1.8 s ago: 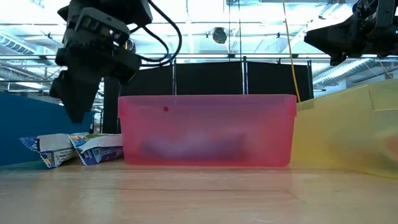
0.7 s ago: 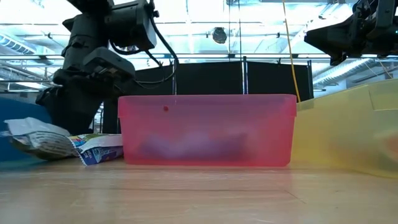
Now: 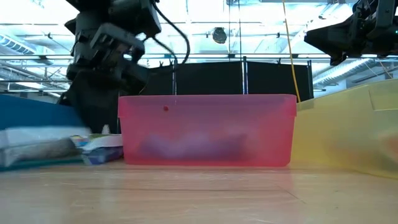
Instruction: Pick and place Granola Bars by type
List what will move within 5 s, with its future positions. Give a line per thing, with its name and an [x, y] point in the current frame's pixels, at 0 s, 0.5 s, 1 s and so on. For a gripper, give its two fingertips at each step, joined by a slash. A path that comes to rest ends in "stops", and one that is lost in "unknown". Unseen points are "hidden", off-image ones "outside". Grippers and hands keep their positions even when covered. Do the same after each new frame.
granola bar in blue and white wrapper: [42, 146] [65, 67] [26, 68] hidden hidden hidden hidden hidden hidden hidden hidden
granola bar in blue and white wrapper: [103, 149] [106, 149] [106, 149] [106, 149] [106, 149] [108, 149] [115, 149] [130, 151] stops
pink translucent bin: [207, 130] [207, 130] [207, 130] [207, 130] [207, 130] [210, 130] [218, 130] [235, 129] [237, 129] stops
yellow translucent bin: [349, 131] [349, 131] [349, 131] [349, 131] [349, 131] [349, 131] [352, 130] [361, 129] stops
robot's left gripper: [99, 138]/[99, 138] [114, 66]/[114, 65] [36, 66]/[36, 66] [34, 69]/[37, 59] [108, 83]/[118, 69] [113, 137]/[121, 130] [118, 147]/[128, 139] [129, 130]/[142, 110] [126, 145]/[137, 135] [144, 143]/[156, 134] [137, 142]/[140, 140]

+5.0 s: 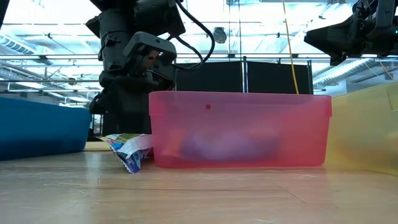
granola bar in blue and white wrapper: [129, 151] [127, 151] [122, 148] [120, 147] [104, 132] [65, 92] [26, 52] hidden hidden hidden hidden
blue plastic bin: [41, 129] [41, 129] [41, 129] [41, 129] [41, 129] [41, 129] [41, 129] [41, 129] [44, 129] [54, 129] [57, 129]
robot's left gripper: [137, 142]/[140, 140] [136, 138]/[139, 134] [145, 144]/[154, 136] [137, 156]/[146, 151] [133, 156]/[133, 155] [136, 109]/[136, 109] [50, 61]/[50, 61] outside outside [62, 123]/[62, 123] [81, 120]/[81, 109]

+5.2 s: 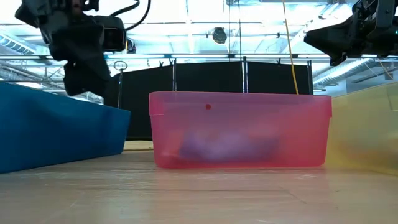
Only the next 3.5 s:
robot's left gripper: [111, 96]/[110, 80] [114, 62]/[105, 49] [100, 57]/[90, 46] [99, 65]/[89, 56] [99, 72]/[88, 64] [103, 82]/[95, 77] stops
robot's right gripper: [308, 57]/[306, 60] [308, 57]/[306, 60] [308, 57]/[306, 60] [308, 57]/[306, 60] [308, 57]/[306, 60] [308, 55]/[306, 58] [326, 51]/[319, 55] [326, 51]/[319, 55]

